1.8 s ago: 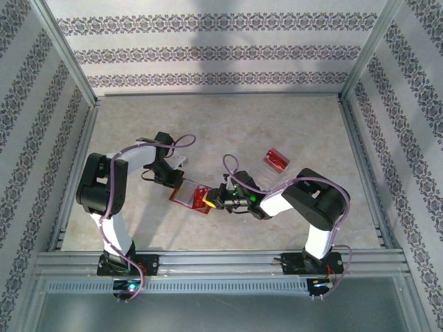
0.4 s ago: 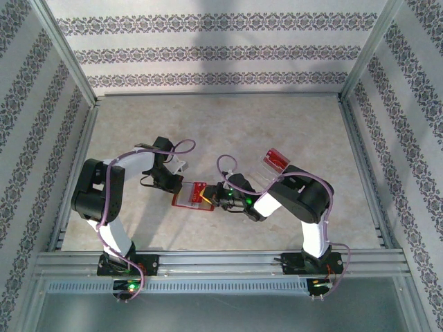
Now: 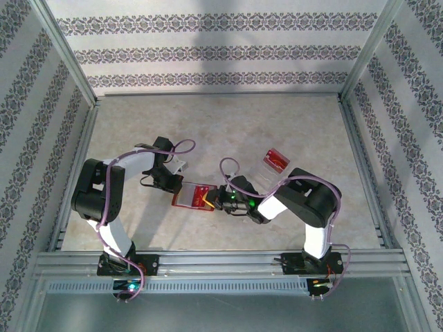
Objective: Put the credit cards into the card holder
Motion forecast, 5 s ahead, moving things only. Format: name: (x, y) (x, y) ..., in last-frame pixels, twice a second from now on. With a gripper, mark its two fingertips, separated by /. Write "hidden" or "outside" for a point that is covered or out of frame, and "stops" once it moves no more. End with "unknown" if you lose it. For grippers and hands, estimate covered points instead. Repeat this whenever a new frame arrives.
red credit card: (200, 196) (197, 195) (195, 196) (195, 195) (195, 195) (194, 195) (192, 195) (189, 194) stops
robot's right gripper: (204, 198)/(204, 198) (200, 197)/(200, 197) (198, 197)/(198, 197) (198, 197)/(198, 198) (198, 196)/(198, 196) (196, 196)/(196, 196) (194, 197)/(196, 199) (191, 197)/(193, 198) (190, 196)/(194, 198) (193, 198)/(196, 199) (191, 198)/(191, 199)

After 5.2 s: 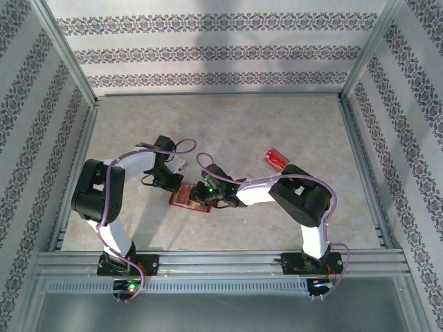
robot's left gripper: (177, 191)/(177, 191) (177, 191)/(177, 191) (174, 191)/(174, 191) (174, 191)/(175, 191) (174, 191)/(175, 191) (174, 191)/(175, 191) (174, 188)/(176, 189) (186, 188)/(194, 191) (190, 195)/(199, 200) stops
robot's right gripper: (190, 198)/(191, 199) (189, 200)/(192, 201) (190, 201)/(191, 202) (187, 201)/(187, 201) (186, 201)/(189, 202) (189, 200)/(193, 202) (193, 196)/(198, 198) (202, 196)/(207, 197) (208, 196)/(213, 198) stops

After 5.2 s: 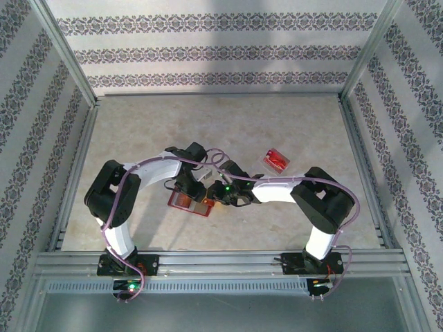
robot's right gripper: (209, 196)/(213, 198) (210, 195)/(213, 197) (210, 195)/(214, 197) (210, 195)/(213, 197) (210, 195)/(213, 197) (209, 190)/(212, 192) (206, 190)/(209, 192) (205, 194)/(209, 197) (205, 181)/(209, 184) (201, 183)/(204, 185) (199, 185)/(200, 185)

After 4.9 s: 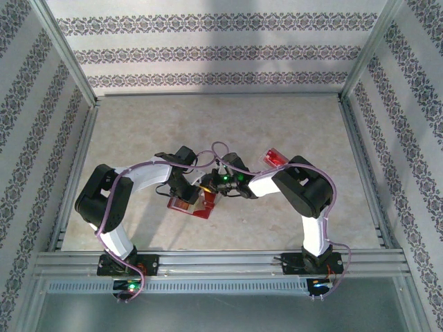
robot's left gripper: (194, 203)/(194, 203) (191, 189)/(196, 192) (169, 174)/(180, 177) (161, 171)/(173, 174) (157, 170)/(173, 176) (164, 150)/(183, 161) (205, 136)/(221, 150) (234, 145)/(247, 156) (251, 159)/(263, 169) (250, 165)/(261, 174) (250, 166)/(261, 174)
robot's right gripper: (199, 185)/(200, 185) (196, 184)/(199, 186) (192, 188)/(196, 192) (181, 182)/(185, 185) (178, 182)/(182, 185) (205, 151)/(212, 154) (255, 146)/(270, 148) (273, 148)/(289, 147) (276, 152)/(290, 150) (276, 156)/(290, 155) (278, 158)/(291, 156)

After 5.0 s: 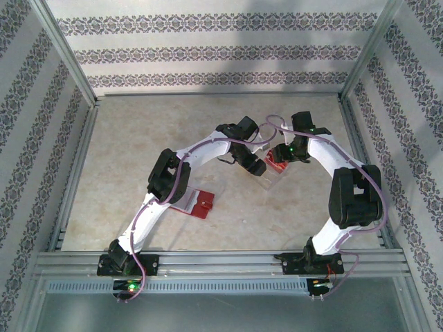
red credit card: (276, 160) (276, 160) (277, 159) (277, 158) (277, 158) (275, 154) (267, 150) (259, 146) (248, 145) (236, 146) (224, 147)
robot's left gripper: (250, 166)/(261, 174) (250, 166)/(261, 174) (250, 166)/(261, 174) (250, 166)/(261, 174) (250, 166)/(261, 174) (249, 165)/(260, 174) (245, 152)/(258, 163) (215, 149)/(228, 158) (205, 150)/(217, 158) (201, 149)/(211, 153) (208, 149)/(213, 150)
robot's right gripper: (278, 158)/(291, 156) (281, 157)/(294, 155) (282, 157)/(290, 155) (282, 157)/(284, 156) (282, 156)/(282, 156) (281, 152)/(281, 152) (282, 145)/(282, 145) (271, 147)/(271, 147) (254, 146)/(254, 146) (242, 146)/(242, 146) (231, 149)/(231, 149)

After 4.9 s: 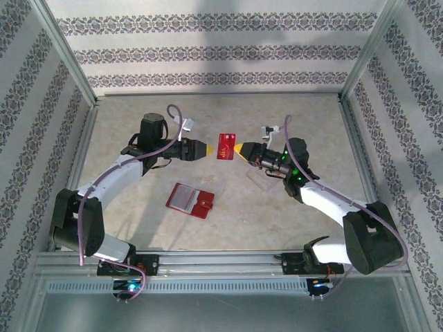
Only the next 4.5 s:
red credit card: (226, 147) (218, 146) (215, 146) (214, 146) (213, 162) (210, 188) (206, 207) (210, 196) (206, 199) (201, 202)
robot's left gripper: (206, 149)/(212, 151) (209, 148)/(212, 148) (211, 148)/(211, 148) (211, 148)/(211, 148) (202, 147)/(206, 147) (171, 174)/(177, 178) (168, 186)/(176, 190) (171, 189)/(177, 192) (174, 194)/(178, 197) (174, 195)/(178, 197)
robot's right gripper: (235, 148)/(235, 148) (224, 148)/(224, 148) (222, 146)/(223, 148) (221, 150)/(221, 151) (224, 154)/(224, 154) (215, 193)/(215, 193) (210, 210)/(210, 210) (216, 196)/(216, 196) (203, 201)/(203, 201) (205, 205)/(205, 205)

